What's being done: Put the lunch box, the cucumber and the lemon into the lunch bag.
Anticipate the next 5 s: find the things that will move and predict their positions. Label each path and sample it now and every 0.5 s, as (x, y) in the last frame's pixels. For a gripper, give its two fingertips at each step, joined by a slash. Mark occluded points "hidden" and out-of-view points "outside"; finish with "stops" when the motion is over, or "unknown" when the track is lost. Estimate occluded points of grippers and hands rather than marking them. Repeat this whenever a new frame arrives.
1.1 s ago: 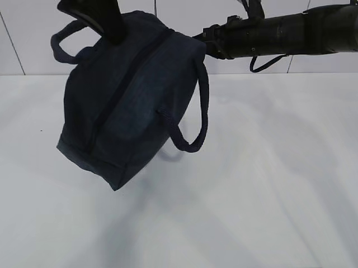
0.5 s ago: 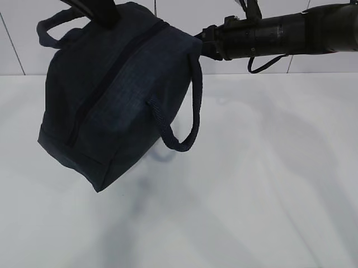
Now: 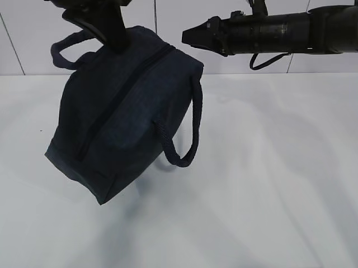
dark blue lunch bag: (123, 112) (138, 117) (169, 129) (185, 134) (180, 133) stops
robot's left gripper: (123, 46)/(123, 46) (128, 51)/(128, 51) (178, 67)/(178, 67) (172, 98)/(172, 98) (147, 81)/(161, 83) (134, 48)/(150, 50) outside outside outside stops
robot's right gripper: (181, 38)/(188, 42) (196, 5)/(204, 13) outside outside outside outside outside outside stops

